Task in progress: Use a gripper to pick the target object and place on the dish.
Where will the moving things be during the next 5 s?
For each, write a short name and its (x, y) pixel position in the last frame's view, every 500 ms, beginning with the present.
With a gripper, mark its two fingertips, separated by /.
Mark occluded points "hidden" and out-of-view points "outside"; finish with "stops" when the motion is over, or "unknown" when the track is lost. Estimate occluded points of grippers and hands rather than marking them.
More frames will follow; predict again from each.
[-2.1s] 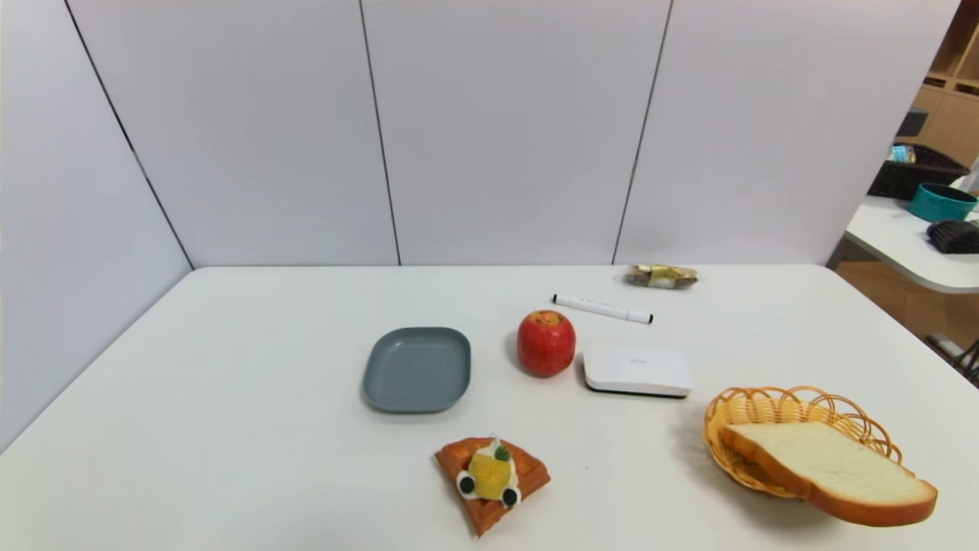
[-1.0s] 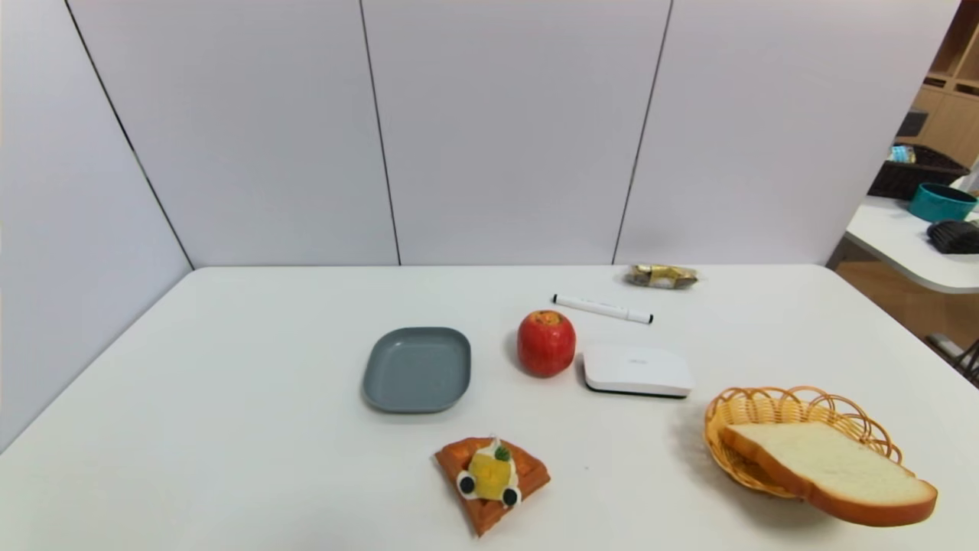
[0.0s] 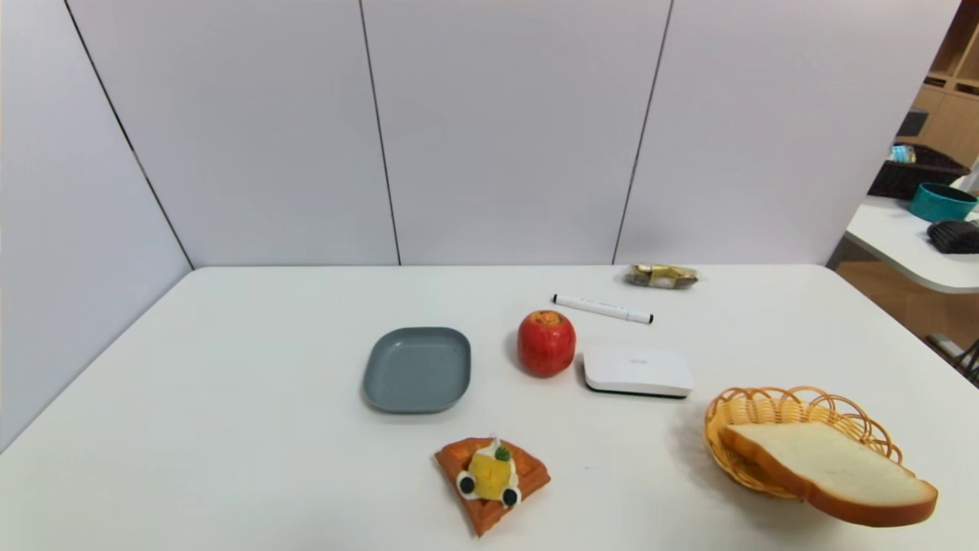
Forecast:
slice of bread: (828, 471) (828, 471) (828, 471) (828, 471) (828, 471) (828, 471) (828, 471) (828, 471) (827, 463) (826, 451) (833, 409)
robot's right gripper: outside outside outside outside outside/(946, 449) (873, 540)/(906, 422) (853, 529)/(882, 415) (844, 520)/(872, 410) (843, 511)/(867, 416) (854, 470)/(857, 458) (857, 472)/(860, 460)

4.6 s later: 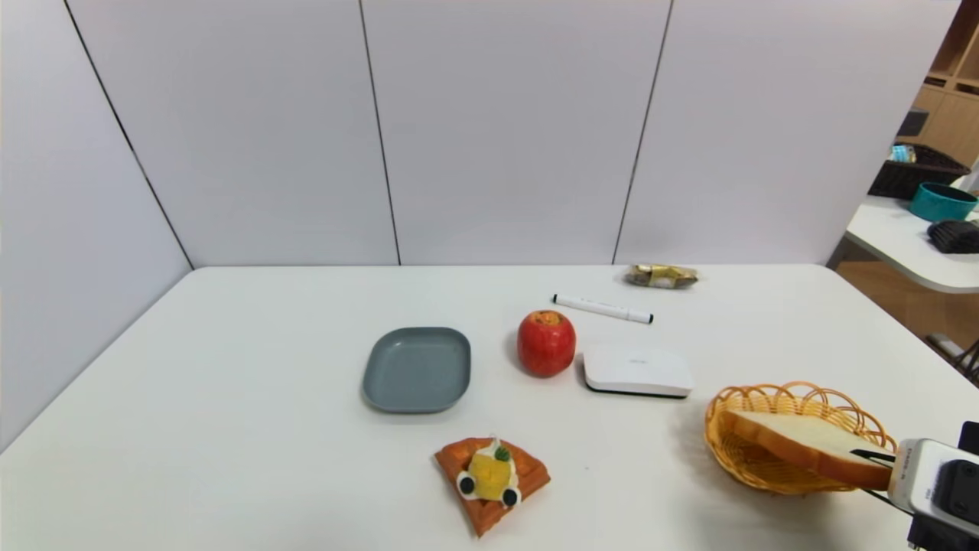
slice of bread: (826, 448) (835, 400) (847, 311) (866, 163) (884, 15) (769, 112) (647, 184) (543, 236) (467, 258) (429, 287) (413, 301)
robot's right gripper: (855, 470)/(858, 459) (859, 454)/(863, 443) (914, 344)/(922, 333) (971, 107)/outside outside (792, 94)/(801, 87) (656, 179)/(662, 171) (551, 236)/(557, 228) (468, 249)/(474, 241) (432, 282)/(438, 275) (411, 308)/(417, 300)

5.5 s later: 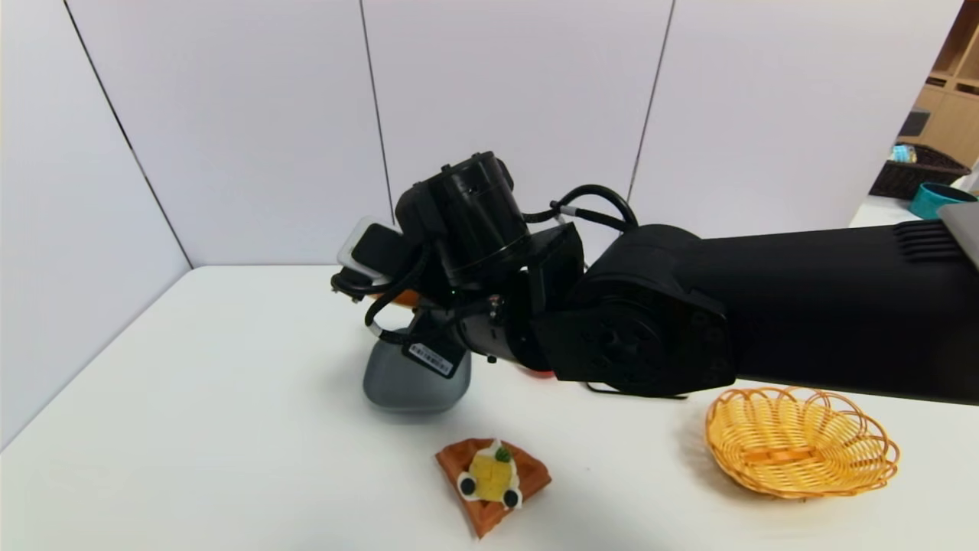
slice of bread: (407, 303) hidden hidden hidden hidden (414, 357) (416, 381) stops
robot's right gripper: (413, 302)/(417, 294) (408, 328)/(412, 320) (411, 323)/(414, 315) (413, 334)/(417, 326) (404, 345)/(419, 312) (394, 356)/(422, 293) (419, 355)/(454, 272) (459, 301)/(512, 215) (660, 158)/(749, 90) (871, 17)/outside outside

